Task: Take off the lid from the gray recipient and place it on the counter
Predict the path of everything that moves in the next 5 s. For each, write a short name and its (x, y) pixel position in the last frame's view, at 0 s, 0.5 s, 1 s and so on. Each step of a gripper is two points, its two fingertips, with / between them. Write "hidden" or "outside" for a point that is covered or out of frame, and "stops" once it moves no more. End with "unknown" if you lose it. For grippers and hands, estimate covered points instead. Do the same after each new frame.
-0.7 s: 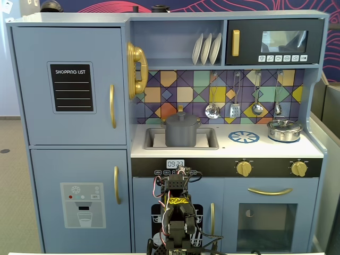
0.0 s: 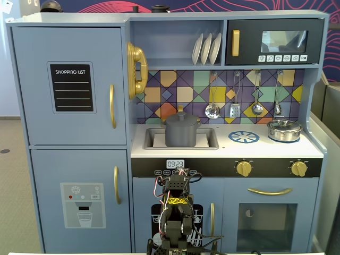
gray pot lid: (181, 120) (181, 120) (181, 120) (181, 120) (181, 120) (181, 120) (181, 120) (181, 120) (200, 117) (219, 115) (235, 117)
black robot gripper: (179, 183)/(176, 183) (182, 163)/(176, 163) (185, 142)/(175, 142) (188, 122)/(175, 122) (190, 116)/(176, 117) (190, 115)/(177, 116) (188, 115)/(177, 116) (184, 115)/(178, 116) (203, 113)/(197, 113) (222, 110)/(216, 110) (238, 113)/(232, 112)

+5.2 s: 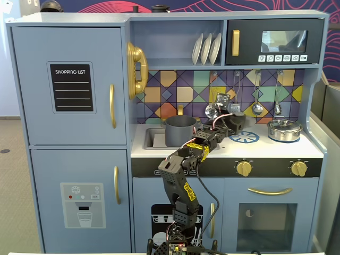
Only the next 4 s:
gray pot lid: (240, 121) (240, 138) (236, 143) stops
black robot gripper: (243, 117)/(237, 116) (243, 134)/(237, 133) (239, 138)/(232, 137) (238, 133)/(230, 133) (238, 128)/(227, 129) (228, 127)/(216, 128) (188, 151)/(183, 151) (178, 177)/(175, 177) (178, 183)/(175, 183)

